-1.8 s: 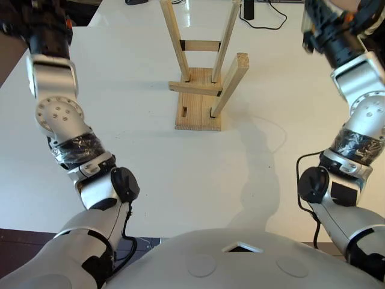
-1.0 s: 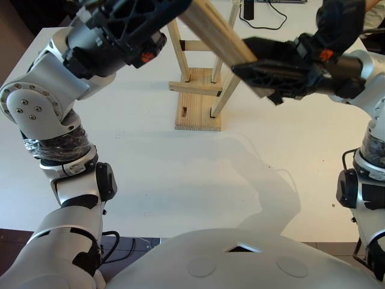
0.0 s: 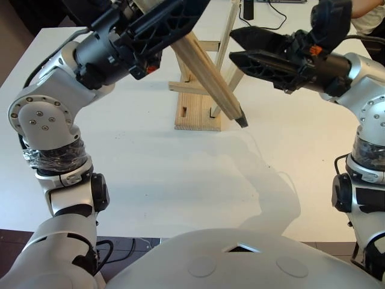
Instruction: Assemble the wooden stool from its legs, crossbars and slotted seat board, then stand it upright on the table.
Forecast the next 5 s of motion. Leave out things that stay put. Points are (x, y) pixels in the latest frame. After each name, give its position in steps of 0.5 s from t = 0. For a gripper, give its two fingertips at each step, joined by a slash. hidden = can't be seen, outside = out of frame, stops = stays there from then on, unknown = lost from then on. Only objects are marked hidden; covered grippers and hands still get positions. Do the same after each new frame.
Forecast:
wooden stool frame: (205, 77) (205, 77) (212, 76) (223, 76) (223, 76) (220, 78) (215, 78) (209, 77) (211, 77) (208, 77) (206, 78)
wooden leg with black tip: (191, 53) (83, 51) (146, 85) (172, 86) (185, 94) (192, 99) (190, 99) (188, 102) (193, 101) (189, 100) (186, 102)
left gripper: (214, 0)/(183, 0) (99, 31)/(84, 24) (158, 67)/(148, 62) (193, 77)/(182, 65) (207, 86)/(197, 72) (214, 95)/(206, 80) (213, 98)/(206, 82) (211, 100)/(202, 84) (217, 99)/(208, 84) (211, 97)/(204, 83) (209, 99)/(200, 84)
right gripper: (229, 55)/(229, 33) outside (296, 7)/(311, 7) (307, 40)/(323, 42) (312, 67)/(327, 71) (309, 85)/(325, 89) (297, 87)/(312, 90) (295, 0)/(304, 0) (227, 51)/(232, 44) (215, 74)/(217, 71) (209, 86)/(211, 84)

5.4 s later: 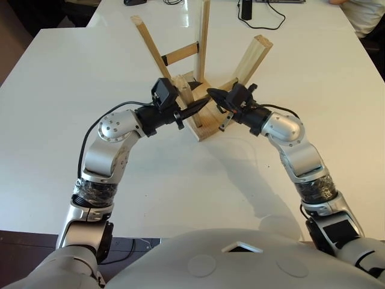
wooden stool frame: (205, 77) (206, 70) (200, 79) (194, 81) (195, 82) stops
wooden leg with black tip: (189, 101) (191, 91) (170, 97) (160, 99) (163, 100) (173, 101) (170, 100) (167, 100) stops
left gripper: (210, 98)/(202, 83) (213, 90)/(205, 75) (193, 102)/(187, 86) (158, 106)/(147, 97) (138, 91)/(127, 89) (141, 69)/(136, 70) (137, 79)/(135, 80) (143, 86)/(140, 87) (134, 83)/(132, 84) (150, 73)/(148, 74) (100, 90)/(97, 90)
right gripper: (207, 91)/(208, 89) (337, 0)/(343, 0) (247, 71)/(249, 68) (253, 81)/(255, 79) (261, 75)/(263, 73) (250, 66)/(253, 65) (246, 70)/(248, 69) (244, 73)/(246, 71) (276, 56)/(278, 55) (244, 69)/(247, 67) (286, 49)/(289, 48)

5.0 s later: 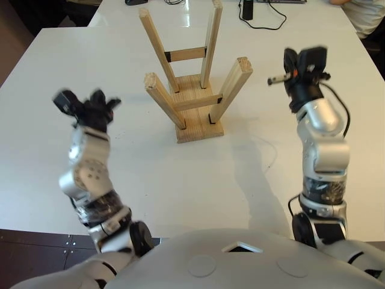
wooden stool frame: (198, 82) (198, 83) (199, 83) (201, 83) (199, 83) (193, 85) (193, 85) (194, 86) (199, 90) (203, 94) (208, 93)
wooden leg with black tip: (165, 100) (163, 101) (162, 102) (162, 102) (151, 95) (132, 87) (130, 86) (132, 89) (143, 101) (155, 114) (159, 111)
left gripper: (100, 90)/(97, 90) (123, 62)/(120, 63) (146, 35)/(142, 35) (151, 67)/(148, 67) (151, 141)/(149, 139) (163, 138)/(162, 137) (158, 135)/(157, 134) (164, 140)/(163, 138) (163, 143)/(162, 141) (162, 145)/(161, 143) (165, 144)/(164, 142)
right gripper: (286, 49)/(289, 48) (260, 37)/(263, 35) (234, 25)/(237, 23) (228, 39)/(230, 37) (222, 94)/(223, 91) (217, 98)/(218, 96) (244, 47)/(245, 45) (230, 48)/(231, 45) (236, 85)/(237, 83) (242, 123)/(243, 120) (245, 126)/(245, 125)

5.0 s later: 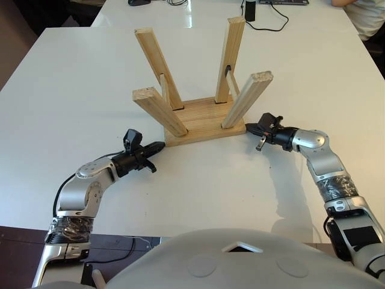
wooden stool frame: (208, 93) (210, 92) (216, 124) (223, 134) (228, 114) (225, 112) (222, 114) (222, 114) (221, 114) (218, 105) (213, 81)
wooden leg with black tip: (159, 111) (162, 110) (159, 149) (163, 146) (176, 90) (183, 81) (184, 81) (184, 81) (183, 81) (181, 71) (177, 52)
left gripper: (165, 144)/(164, 142) (167, 139)/(166, 137) (168, 169)/(167, 167) (169, 179)/(168, 177) (170, 160)/(169, 157) (167, 141)/(166, 139) (161, 136)/(159, 132) (162, 154)/(157, 143) (179, 156)/(175, 139) (181, 145)/(177, 131) (170, 105)/(166, 102)
right gripper: (245, 126)/(245, 125) (247, 126)/(247, 123) (259, 158)/(259, 156) (271, 171)/(272, 169) (282, 155)/(283, 152) (282, 139)/(284, 136) (280, 139)/(282, 135) (262, 155)/(268, 141) (254, 155)/(259, 139) (254, 146)/(258, 133) (255, 123)/(260, 116)

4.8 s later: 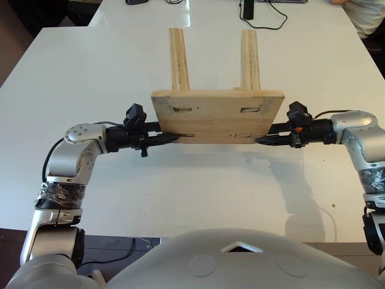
wooden stool frame: (217, 98) (208, 54) (188, 45) (201, 42) (212, 36) (216, 34) stops
wooden leg with black tip: (179, 64) (174, 33) (167, 40) (174, 42) (183, 40) stops
left gripper: (180, 136)/(176, 125) (155, 58)/(151, 68) (125, 28)/(123, 41) (146, 30)/(144, 43) (165, 28)/(161, 42) (149, 33)/(134, 57) (114, 34)/(91, 56) (122, 38)/(90, 56) (132, 57)/(101, 70) (131, 54)/(101, 66) (126, 45)/(98, 55)
right gripper: (255, 140)/(259, 129) (255, 97)/(263, 96) (238, 47)/(237, 65) (252, 37)/(252, 55) (264, 30)/(265, 45) (289, 16)/(304, 36) (314, 0)/(352, 8) (311, 13)/(351, 15) (305, 40)/(340, 48) (299, 49)/(333, 58) (286, 55)/(317, 61)

